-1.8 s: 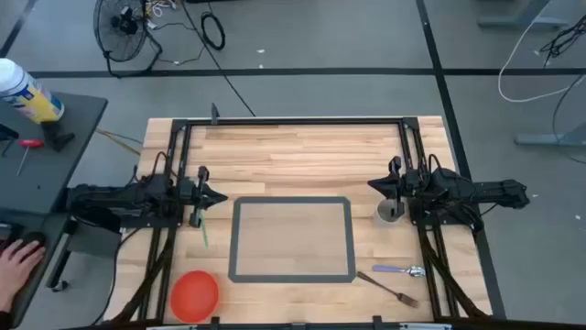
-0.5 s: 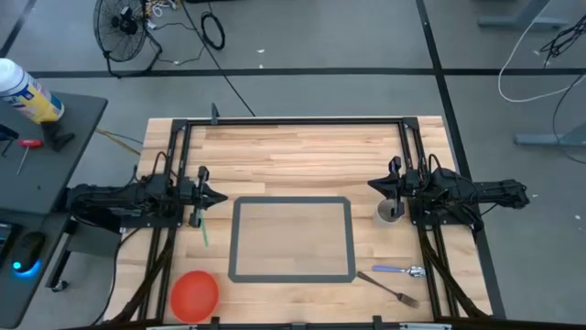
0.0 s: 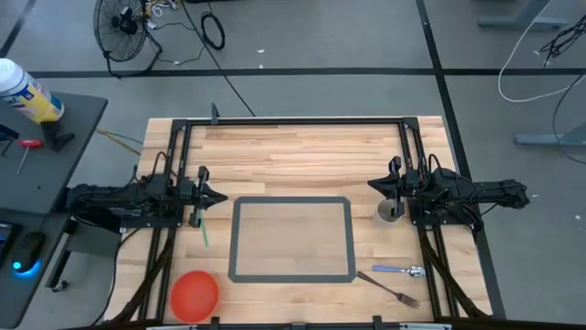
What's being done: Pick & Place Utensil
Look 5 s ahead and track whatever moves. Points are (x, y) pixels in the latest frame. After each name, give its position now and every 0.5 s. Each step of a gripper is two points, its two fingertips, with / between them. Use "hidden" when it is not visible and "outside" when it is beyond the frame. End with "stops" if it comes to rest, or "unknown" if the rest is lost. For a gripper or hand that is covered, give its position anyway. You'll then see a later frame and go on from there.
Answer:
robot's left gripper: (228, 198)/(228, 199) (227, 201)/(227, 202) (222, 222)/(222, 222) (224, 242)/(224, 242) (206, 271)/(206, 271) (194, 275)/(194, 275) (193, 264)/(195, 273) (188, 265)/(188, 278) (189, 269)/(190, 277) (189, 275)/(190, 276) (190, 277)/(190, 277)

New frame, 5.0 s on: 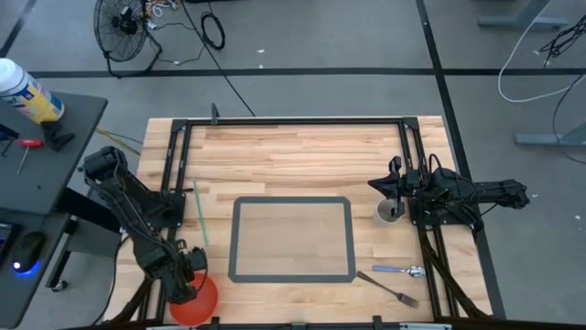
red bowl: (193, 299) (223, 286) (250, 264) (277, 242) (294, 230) (293, 234) stops
robot's left gripper: (190, 277)/(190, 277) (215, 265)/(215, 265) (261, 235)/(262, 236) (279, 216)/(279, 217) (280, 217)/(280, 218) (278, 219)/(279, 220) (277, 218)/(280, 222) (267, 197)/(272, 203) (254, 210)/(258, 218) (255, 221)/(258, 229) (258, 207)/(262, 215)
robot's right gripper: (368, 183)/(368, 182) (368, 183)/(368, 182) (368, 183)/(368, 182) (368, 183)/(368, 182) (368, 183)/(368, 182) (368, 183)/(368, 182) (368, 183)/(368, 182) (368, 183)/(368, 182) (368, 183)/(368, 182) (377, 174)/(377, 174) (378, 196)/(378, 196)

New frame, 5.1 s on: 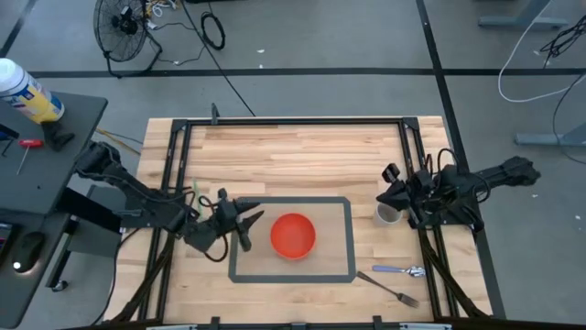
spoon with purple handle: (398, 270) (398, 270) (398, 270) (398, 270) (398, 270) (398, 270) (397, 269) (395, 269) (387, 270) (361, 272) (316, 248)
robot's left gripper: (260, 203)/(264, 210) (264, 194)/(268, 200) (264, 192)/(269, 198) (267, 190)/(271, 197) (268, 189)/(272, 195) (268, 189)/(272, 195) (268, 189)/(272, 195) (268, 189)/(272, 195) (268, 189)/(272, 195) (266, 191)/(270, 198) (251, 199)/(254, 207)
robot's right gripper: (377, 200)/(376, 200) (362, 237)/(362, 237) (377, 293)/(377, 292) (404, 301)/(404, 300) (407, 281)/(407, 281) (407, 276)/(407, 271) (403, 274)/(403, 269) (397, 270)/(397, 268) (392, 272)/(392, 271) (364, 276)/(364, 275) (312, 243)/(312, 241)

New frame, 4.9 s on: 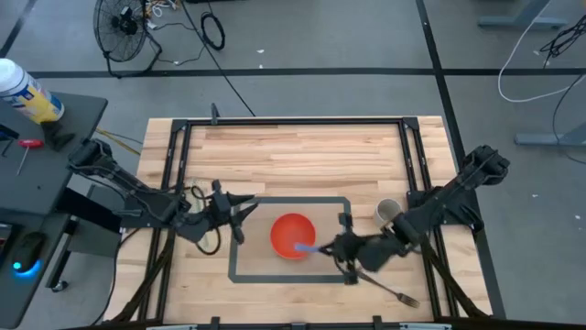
spoon with purple handle: (320, 250) (301, 240) (286, 232) stops
robot's left gripper: (254, 197)/(258, 204) (245, 204)/(249, 212) (242, 205)/(246, 213) (242, 204)/(245, 212) (242, 204)/(245, 212) (242, 204)/(246, 212) (245, 201)/(249, 209) (246, 201)/(249, 208) (246, 201)/(249, 209) (250, 217)/(252, 225) (253, 218)/(255, 226)
robot's right gripper: (319, 251)/(319, 249) (288, 238)/(288, 237) (286, 233)/(286, 232) (288, 235)/(288, 234) (288, 237)/(288, 232) (309, 250)/(308, 243) (374, 290)/(375, 284) (392, 295)/(393, 289) (387, 293)/(389, 288) (393, 290)/(395, 285) (392, 290)/(394, 285)

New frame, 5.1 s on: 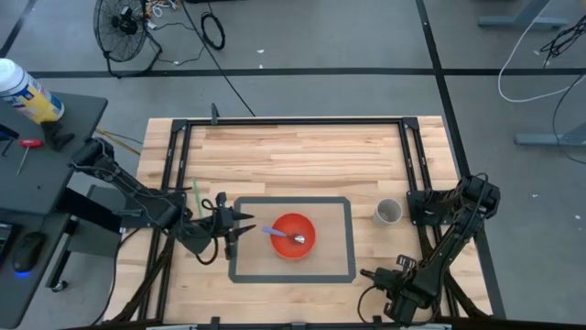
metal fork: (390, 287) (390, 286) (367, 275) (319, 249) (290, 230) (285, 230) stops
robot's right gripper: (392, 292)/(393, 286) (392, 287)/(393, 285) (379, 282)/(379, 281) (318, 255)/(318, 254) (287, 227)/(287, 226) (285, 228)/(286, 227) (283, 233)/(283, 231) (284, 229)/(285, 227) (284, 231)/(285, 227) (306, 240)/(307, 235) (375, 223)/(376, 219)

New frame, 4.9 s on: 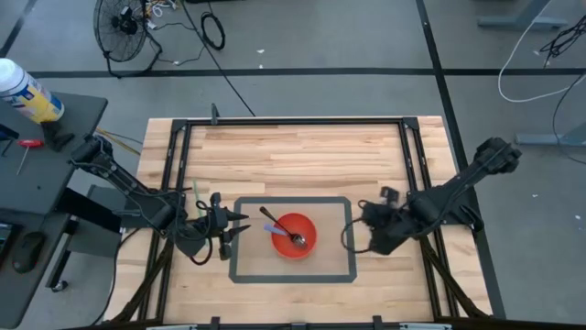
gray cup: (387, 213) (387, 213) (387, 213) (387, 213) (387, 213) (386, 212) (370, 208) (343, 203) (339, 203) (339, 203) hidden
robot's left gripper: (249, 217)/(251, 225) (248, 215)/(251, 223) (250, 210)/(252, 218) (250, 211)/(252, 219) (250, 211)/(252, 219) (250, 211)/(252, 219) (250, 210)/(253, 217) (250, 210)/(253, 217) (250, 210)/(253, 217) (250, 210)/(253, 217) (248, 202)/(252, 210)
robot's right gripper: (365, 222)/(366, 218) (385, 234)/(386, 223) (389, 231)/(390, 220) (385, 228)/(386, 222) (385, 229)/(385, 226) (387, 230)/(387, 228) (369, 221)/(369, 220) (346, 214)/(346, 214) (343, 211)/(343, 211) (342, 214)/(341, 212) (342, 211)/(342, 203)

